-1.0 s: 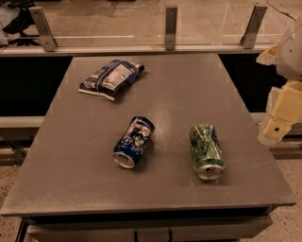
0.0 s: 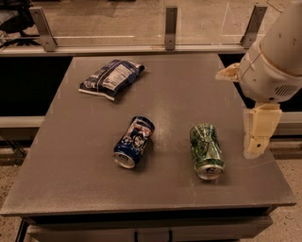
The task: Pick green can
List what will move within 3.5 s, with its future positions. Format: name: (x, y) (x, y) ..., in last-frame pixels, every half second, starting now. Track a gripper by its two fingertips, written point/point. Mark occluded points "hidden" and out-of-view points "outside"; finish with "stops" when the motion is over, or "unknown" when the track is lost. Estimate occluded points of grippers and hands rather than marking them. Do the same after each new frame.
robot gripper: (216, 77)/(248, 157) (202, 85)/(246, 158) (187, 93)/(243, 159) (183, 107)/(254, 164) (176, 119)/(256, 165) (167, 133)/(241, 165) (173, 146)/(225, 164) (180, 151)/(216, 162)

